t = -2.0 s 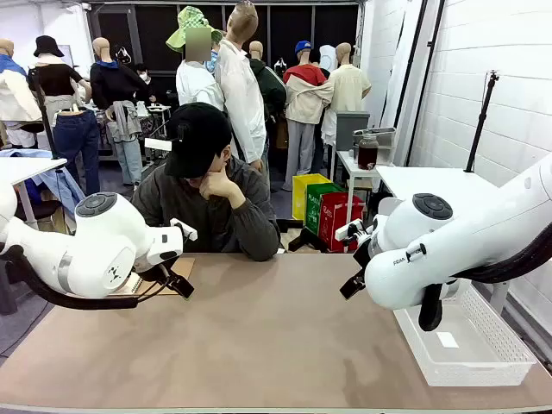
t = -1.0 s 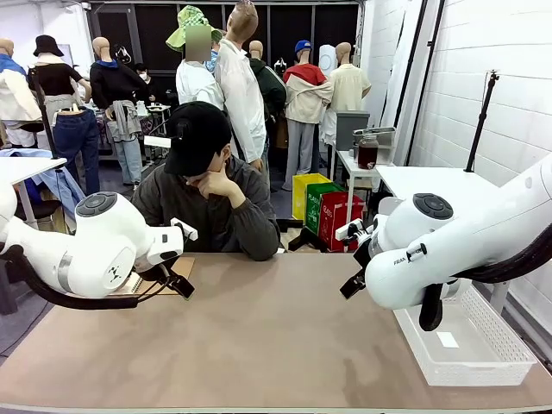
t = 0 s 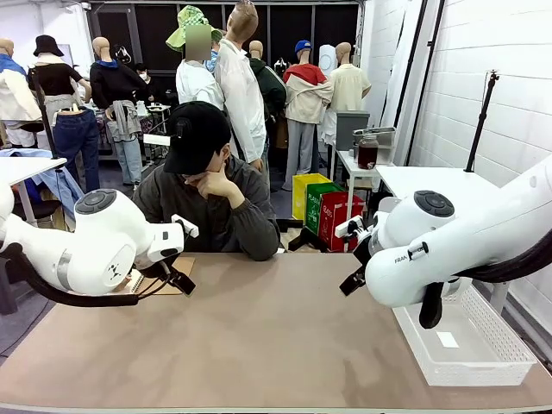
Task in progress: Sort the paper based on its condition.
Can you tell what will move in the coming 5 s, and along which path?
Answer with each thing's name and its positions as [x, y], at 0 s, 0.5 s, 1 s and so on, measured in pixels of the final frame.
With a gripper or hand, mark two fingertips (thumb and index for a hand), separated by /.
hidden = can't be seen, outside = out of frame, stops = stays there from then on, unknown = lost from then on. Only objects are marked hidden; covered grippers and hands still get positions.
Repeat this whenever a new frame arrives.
hand on the right: [223, 164]/[185, 181] [223, 164]/[185, 180] [198, 192]/[170, 207] [138, 263]/[133, 277] [138, 265]/[131, 279] [138, 266]/[129, 281] stops
robot's left gripper: [191, 295]/[168, 280] [190, 268]/[165, 252] [178, 248]/[153, 232] [167, 234]/[140, 218] stops
robot's right gripper: [368, 278]/[344, 294] [360, 253]/[336, 269] [362, 235]/[337, 250] [371, 217]/[346, 232] stops

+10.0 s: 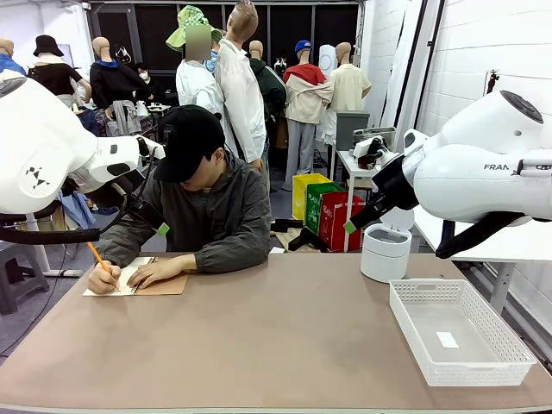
hand on the left: [118, 277]/[116, 285] [115, 278]/[113, 285] [115, 277]/[113, 285] [115, 277]/[112, 285] [113, 277]/[111, 285] [114, 277]/[111, 284] [113, 277]/[109, 284] [112, 276]/[108, 283] [112, 276]/[108, 283] [108, 275]/[104, 282] [106, 275]/[103, 282]

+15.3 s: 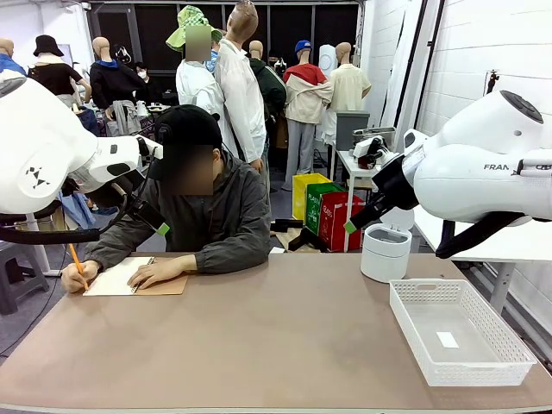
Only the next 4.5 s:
orange pencil: [79, 267] [110, 267] [138, 269] [147, 271] [189, 284] stops
hand on the left: [88, 277]/[84, 284] [103, 273]/[94, 273] [123, 274]/[130, 274] [118, 275]/[114, 279] [119, 279]/[115, 287] [122, 279]/[117, 288] [124, 279]/[120, 288] [133, 277]/[127, 289] [137, 275]/[128, 290] [142, 270]/[130, 288]
hand on the right: [138, 267]/[128, 284] [150, 253]/[129, 283] [141, 264]/[135, 273] [152, 262]/[146, 273] [189, 275]/[187, 284] [178, 271]/[173, 282] [167, 267]/[160, 279] [152, 271]/[142, 287] stops

